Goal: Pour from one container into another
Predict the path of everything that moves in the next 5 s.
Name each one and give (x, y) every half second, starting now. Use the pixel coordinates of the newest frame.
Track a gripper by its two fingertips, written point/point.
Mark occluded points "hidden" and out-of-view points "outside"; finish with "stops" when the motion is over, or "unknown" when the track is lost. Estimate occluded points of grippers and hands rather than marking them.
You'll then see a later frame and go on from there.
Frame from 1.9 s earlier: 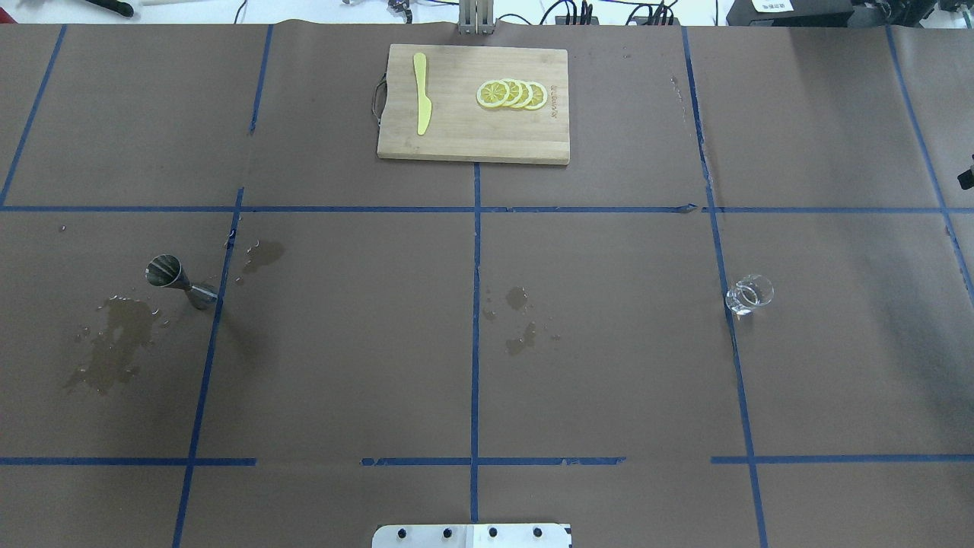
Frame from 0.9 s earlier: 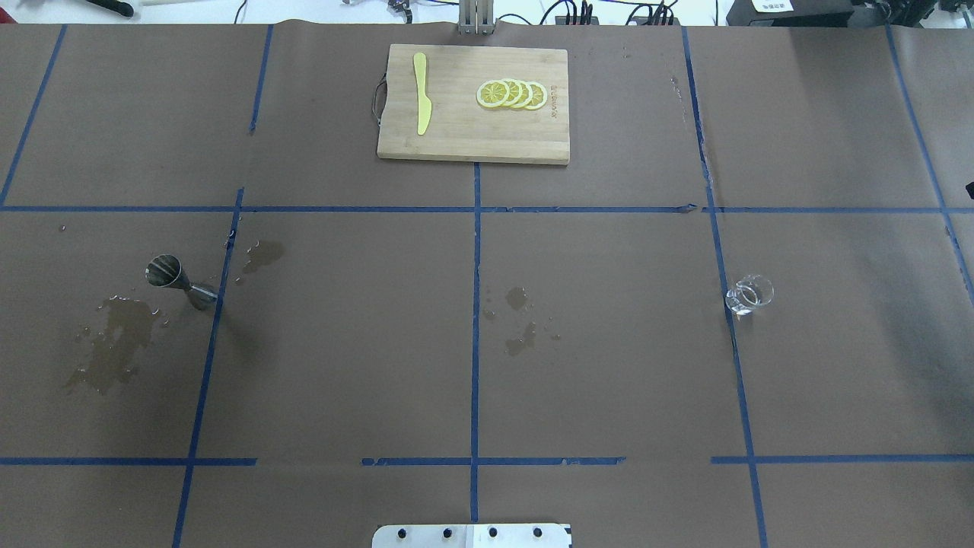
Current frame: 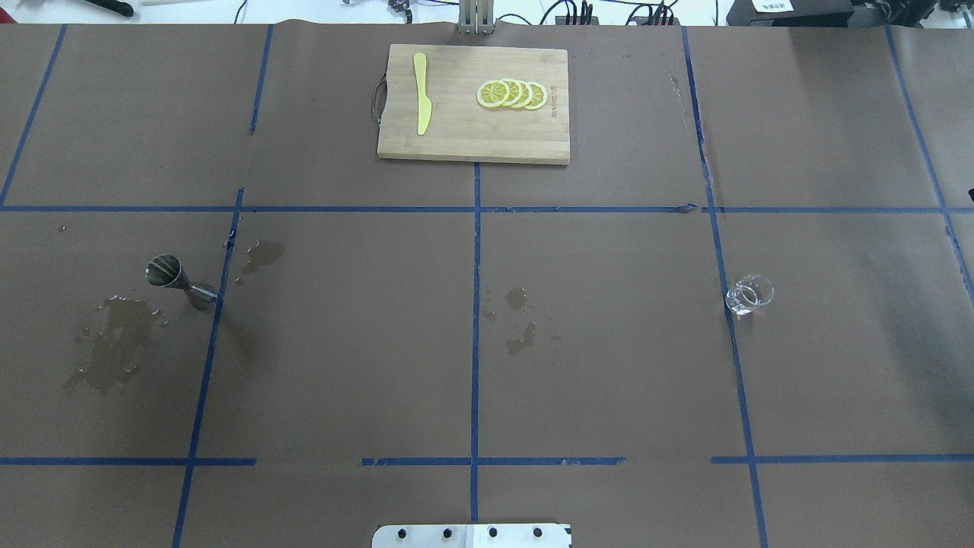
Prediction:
robot's left gripper: outside (17, 177)/(66, 197) (73, 195)/(126, 209) (101, 238)/(163, 247) (115, 265)/(179, 273) (129, 279)/(190, 283) (141, 279)/(201, 281) (136, 265)/(195, 265) (141, 260)/(199, 258) (154, 266)/(208, 265) (169, 277)/(213, 277)
robot's right gripper: (972, 198)/outside outside outside (966, 232)/outside (959, 236)/outside stops

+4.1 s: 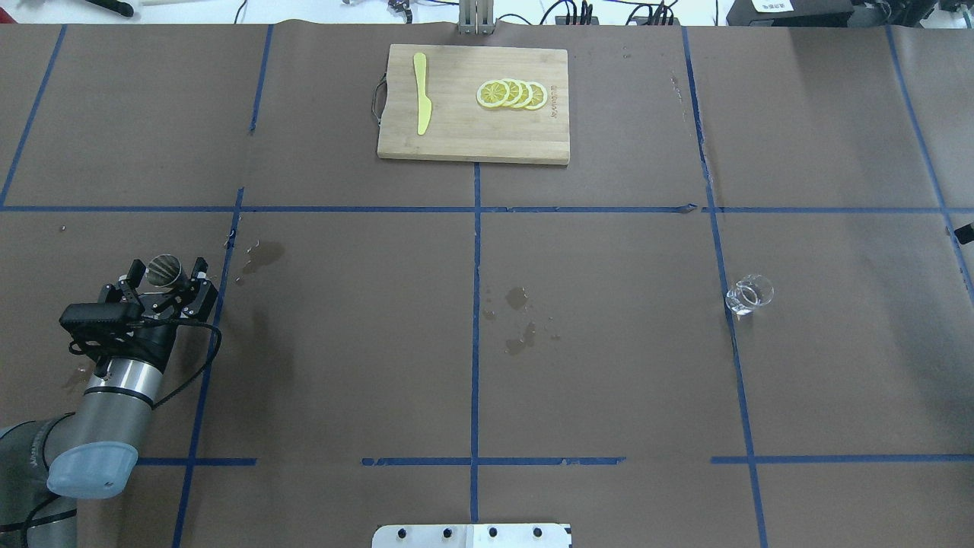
steel double-cone jigger: (181, 282) (181, 282) (181, 282) (181, 282) (181, 282) (178, 280) (177, 279) (184, 272) (194, 263) (217, 258) (247, 254)
robot's left gripper: (144, 261)/(202, 259) (159, 270)/(211, 269) (171, 279)/(212, 280) (172, 281)/(211, 281) (167, 279)/(206, 279) (173, 277)/(200, 277) (181, 276)/(193, 276) (182, 276)/(194, 276) (198, 260)/(211, 261) (239, 259)/(252, 261) (253, 250)/(266, 253)
robot's right gripper: (957, 238)/outside (958, 237)/outside (958, 237)/outside (957, 237)/outside (958, 238)/outside (958, 238)/outside (958, 238)/outside (957, 237)/outside (943, 226)/outside (865, 221)/(908, 217) (787, 237)/(829, 232)

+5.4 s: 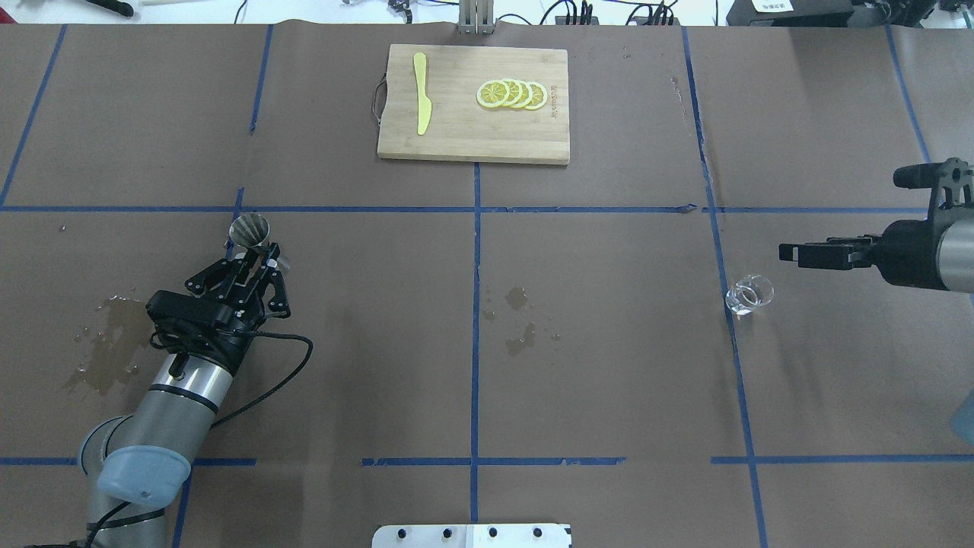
steel double-cone jigger: (259, 245) (281, 232) (289, 231) (291, 229) (293, 226) (295, 225) (295, 225) (296, 225) (298, 225) (300, 224) (307, 222)
robot's left gripper: (274, 231)/(288, 235) (287, 227)/(301, 230) (294, 229)/(307, 232) (295, 226)/(309, 230) (299, 224)/(312, 227) (300, 223)/(313, 226) (300, 223)/(314, 226) stops
robot's right gripper: (768, 268)/(819, 258) (740, 315)/(800, 306) (725, 327)/(782, 322) (711, 323)/(768, 319) (721, 312)/(777, 310) (713, 302)/(768, 301) (715, 298)/(765, 297) (720, 293)/(760, 293) (720, 290)/(760, 289) (721, 287)/(759, 286) (723, 280)/(752, 279)

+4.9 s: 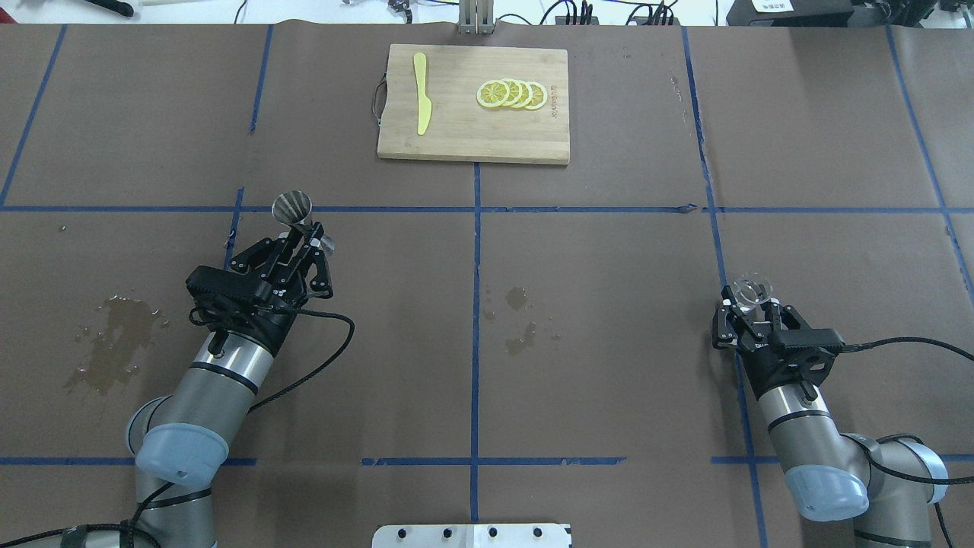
steel double-cone jigger: (301, 224) (322, 219) (342, 212) (362, 200) (378, 202) (395, 204) (431, 216) (449, 213) (456, 218) (458, 224) (456, 231)
small clear glass cup: (749, 294) (730, 267) (701, 241) (650, 216) (619, 203) (587, 191) (563, 178) (550, 173) (542, 177) (537, 181) (530, 187)
robot's left gripper: (306, 221)/(319, 224) (325, 223)/(338, 227) (348, 210)/(361, 214) (364, 198)/(377, 203) (386, 198)/(399, 203) (397, 205)/(409, 210) (431, 219)/(442, 226) (453, 216)/(465, 224) (456, 223)/(467, 230) (456, 228)/(468, 236) (455, 232)/(467, 239)
robot's right gripper: (724, 284)/(754, 283) (719, 263)/(749, 261) (667, 227)/(699, 224) (624, 210)/(658, 206) (587, 195)/(622, 190) (557, 187)/(593, 181) (537, 178)/(575, 170) (522, 177)/(561, 166) (519, 184)/(556, 172) (518, 187)/(555, 174) (511, 193)/(547, 177)

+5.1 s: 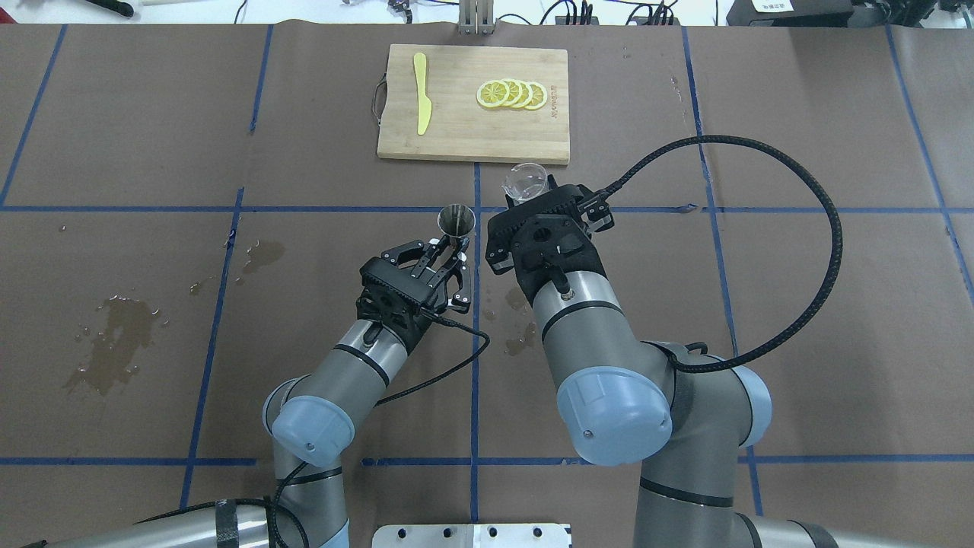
steel double-cone jigger: (455, 233) (462, 233) (473, 233) hidden hidden hidden hidden hidden hidden (490, 230) (490, 230)
robot's left gripper: (456, 232)/(467, 239) (462, 233)/(474, 240) (472, 234)/(484, 240) (479, 233)/(491, 240) (485, 233)/(497, 239) stops

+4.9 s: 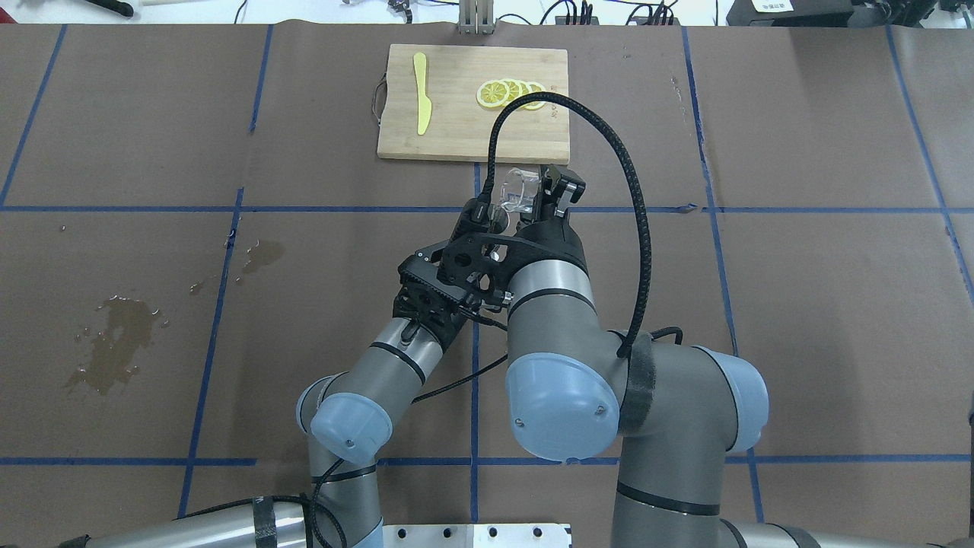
steel double-cone jigger: (490, 230) (490, 230) (490, 230) (490, 230) (490, 230) (490, 230) hidden (416, 210) (331, 209) (278, 209) (244, 209)
small clear glass cup: (521, 192) (522, 192) (518, 188) (516, 185) (516, 184) (518, 182) (528, 175) (568, 179) (603, 178) (616, 177) (621, 175)
robot's left gripper: (487, 232)/(499, 238) (487, 232)/(499, 238) (488, 231)/(500, 238) (488, 231)/(500, 238) (488, 231)/(500, 238) (488, 231)/(500, 238) (485, 229)/(497, 236) (430, 213)/(442, 220) (318, 206)/(330, 212) (229, 204)/(241, 211) (210, 194)/(221, 200)
robot's right gripper: (527, 200)/(544, 168) (529, 199)/(544, 166) (527, 196)/(539, 162) (526, 192)/(536, 157) (528, 188)/(537, 154) (528, 187)/(539, 153) (525, 182)/(547, 152) (558, 186)/(591, 165) (598, 188)/(633, 170) (610, 187)/(644, 169) (612, 189)/(647, 171)

